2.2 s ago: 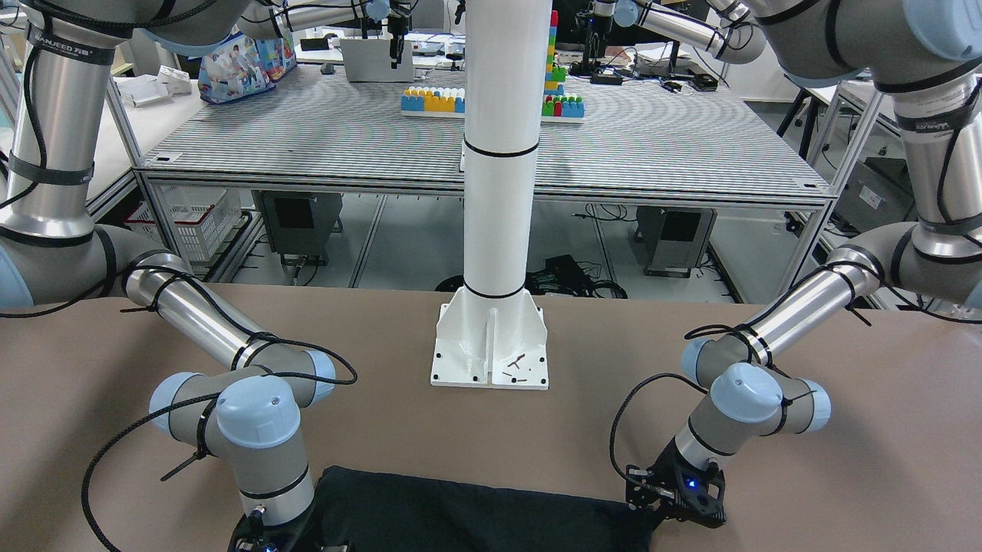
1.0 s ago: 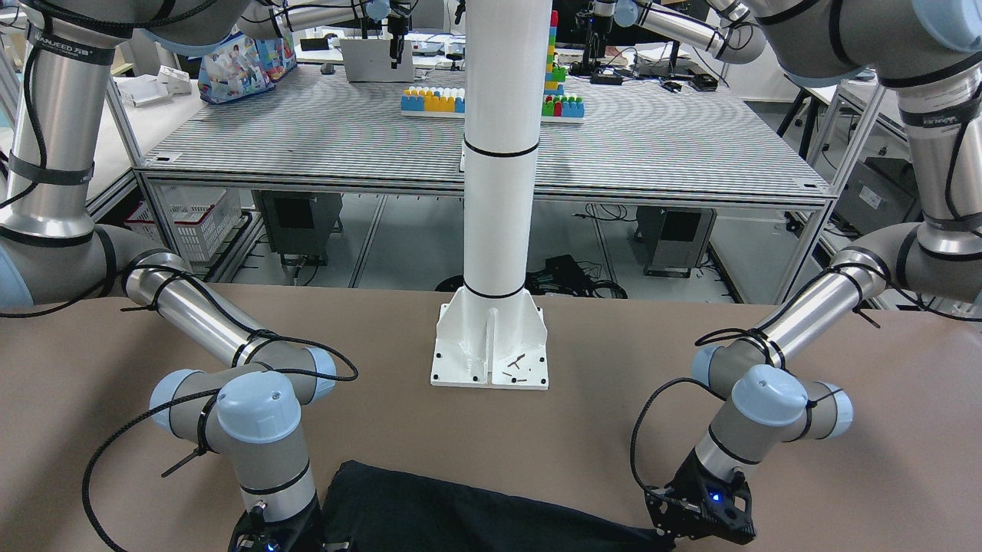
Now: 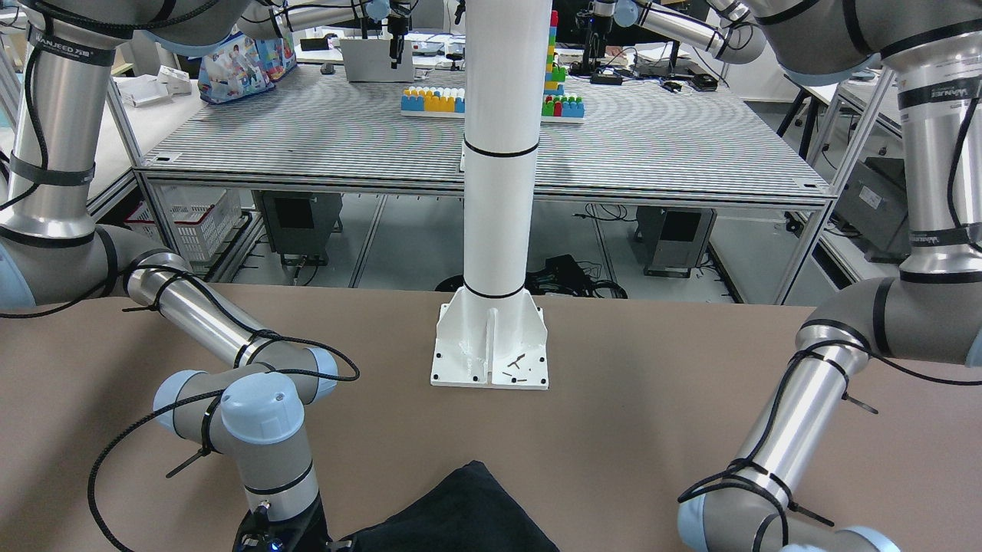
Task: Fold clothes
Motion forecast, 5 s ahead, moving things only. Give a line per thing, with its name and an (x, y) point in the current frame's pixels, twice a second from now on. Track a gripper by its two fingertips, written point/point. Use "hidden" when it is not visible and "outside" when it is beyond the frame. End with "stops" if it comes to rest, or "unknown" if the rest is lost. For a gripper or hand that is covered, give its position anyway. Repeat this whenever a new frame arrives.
black garment: (457, 520) (467, 527) (476, 534) (476, 534) (476, 534) (476, 534) (476, 534) (488, 530) (497, 520) (484, 509) (480, 507)
left gripper: outside outside outside outside outside outside outside outside (399, 527)/(408, 522) (388, 488)/(404, 483) (369, 486)/(404, 478)

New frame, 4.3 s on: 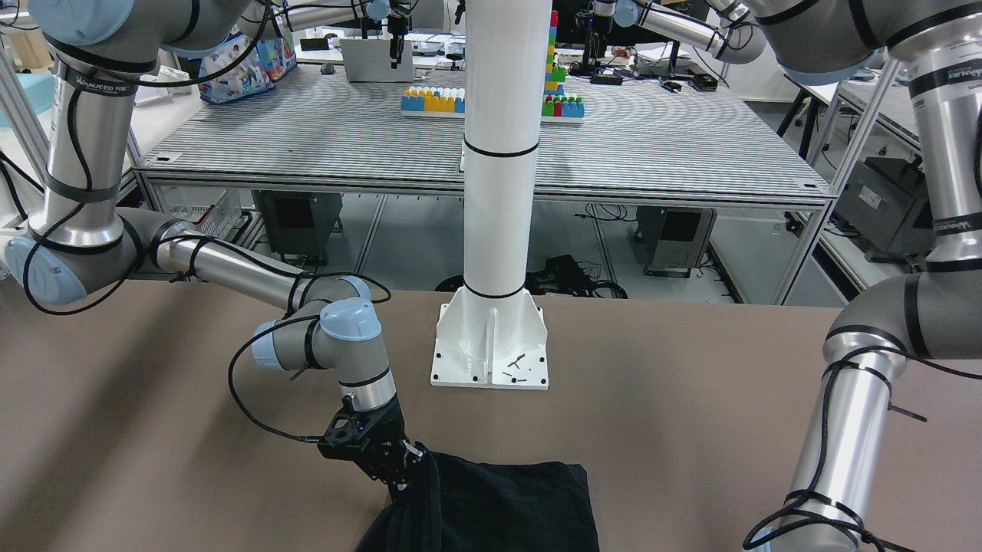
left gripper: (396, 489)/(404, 485) (376, 487)/(404, 480) (356, 484)/(405, 475) (355, 483)/(413, 473) (387, 482)/(434, 477) (394, 478)/(438, 474) (399, 475)/(439, 472) (404, 474)/(433, 471) (408, 472)/(428, 471) (407, 472)/(423, 471) (395, 474)/(416, 471)

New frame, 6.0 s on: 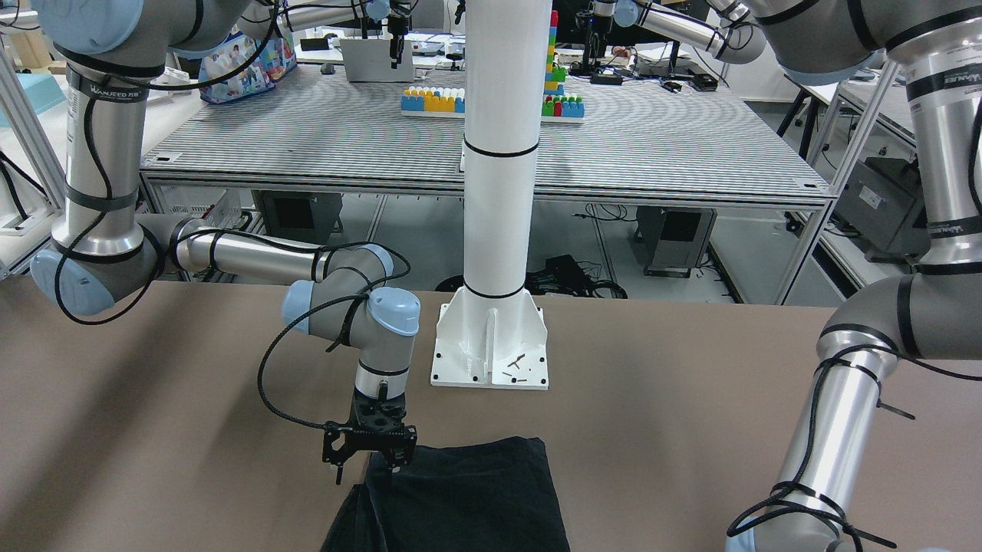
left gripper: (338, 483)/(396, 471) (338, 518)/(402, 512) (338, 550)/(408, 550) outside outside outside outside outside outside outside outside

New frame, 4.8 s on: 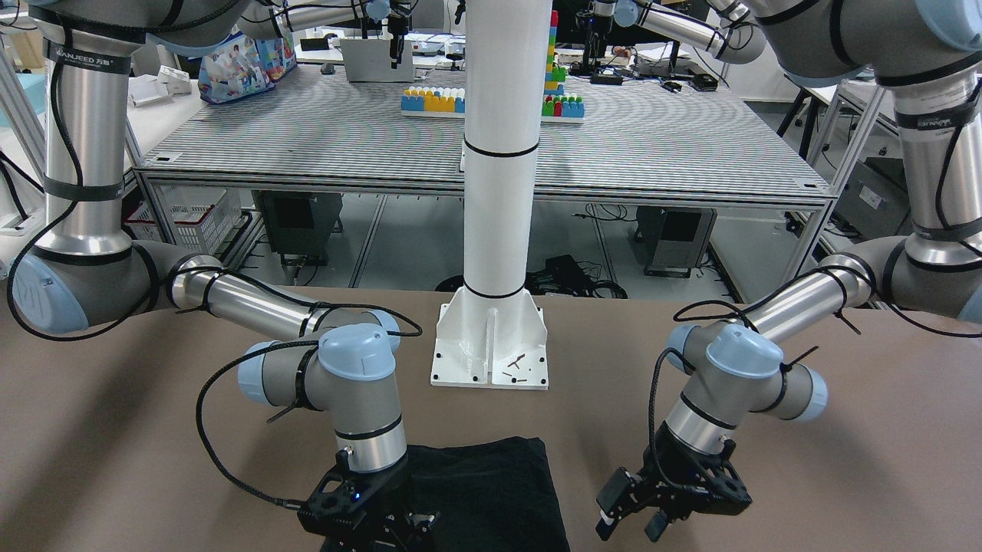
left gripper: outside outside (392, 504)/(439, 503) (374, 503)/(421, 500) (356, 502)/(403, 496) (346, 502)/(392, 494) (344, 504)/(391, 495) (345, 501)/(388, 492) (348, 494)/(385, 487) (351, 487)/(382, 482) (355, 482)/(380, 478)
right gripper: (603, 535)/(651, 537) (560, 478)/(598, 479) (530, 441)/(561, 442) (527, 446)/(554, 448) (525, 450)/(547, 454) (525, 452)/(542, 457) (530, 452)/(540, 456) (533, 451)/(540, 454) (535, 449)/(542, 452) stops

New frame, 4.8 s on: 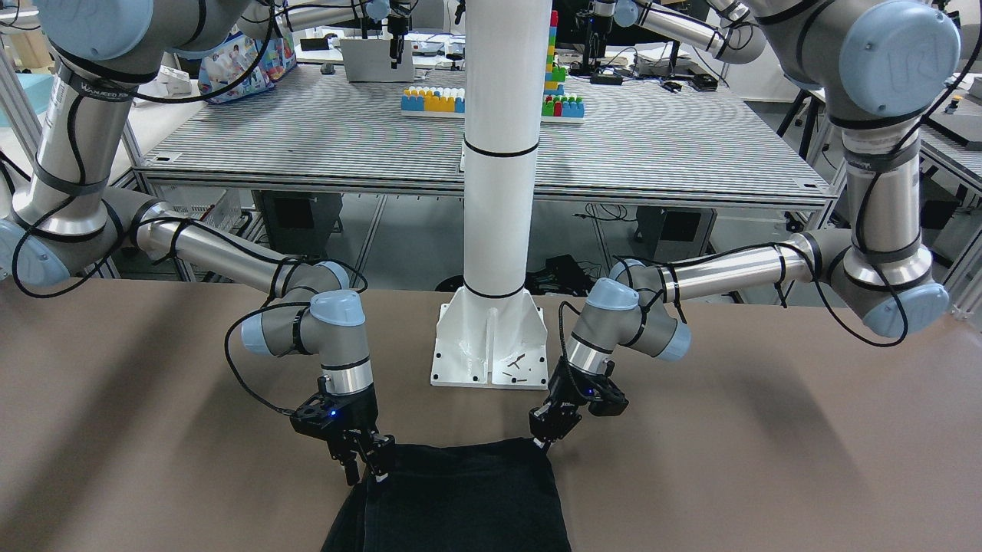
black garment: (454, 500) (454, 499) (454, 499) (456, 492) (460, 474) (462, 480) (463, 514) (463, 534) (462, 539) stops
left gripper: (353, 483)/(381, 478) (358, 481)/(378, 477) (363, 478)/(376, 475) (369, 461)/(377, 458) (375, 418)/(383, 414) (373, 429)/(382, 425) (360, 506)/(370, 504) outside outside outside outside
right gripper: (537, 445)/(545, 449) (536, 442)/(544, 446) (535, 439)/(542, 443) (537, 428)/(545, 432) (547, 402)/(555, 406) (558, 422)/(566, 425) (570, 497)/(579, 500) outside outside outside outside

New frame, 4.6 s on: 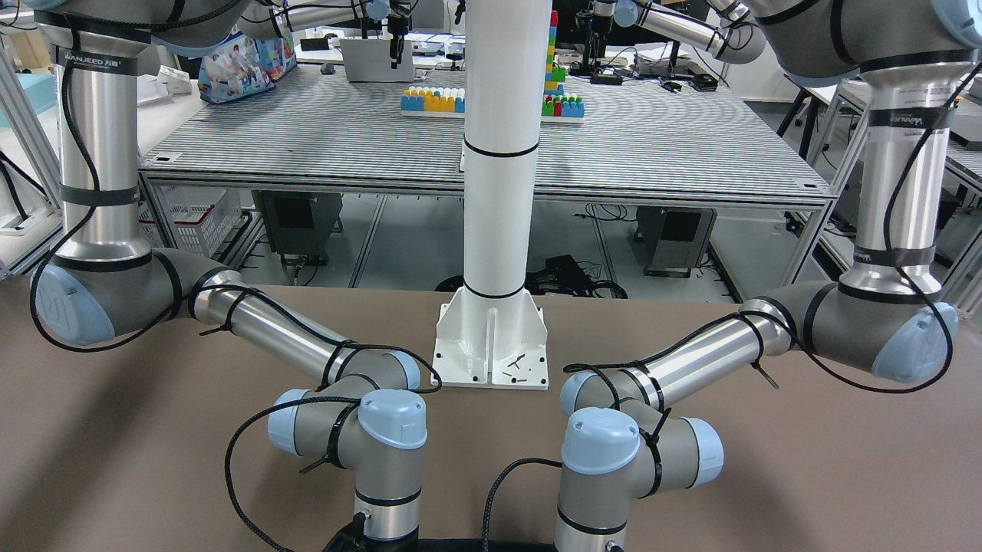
black garment: (460, 546) (460, 546) (460, 546) (460, 546) (460, 546) (460, 546) (419, 547) (365, 549) (362, 549) stops

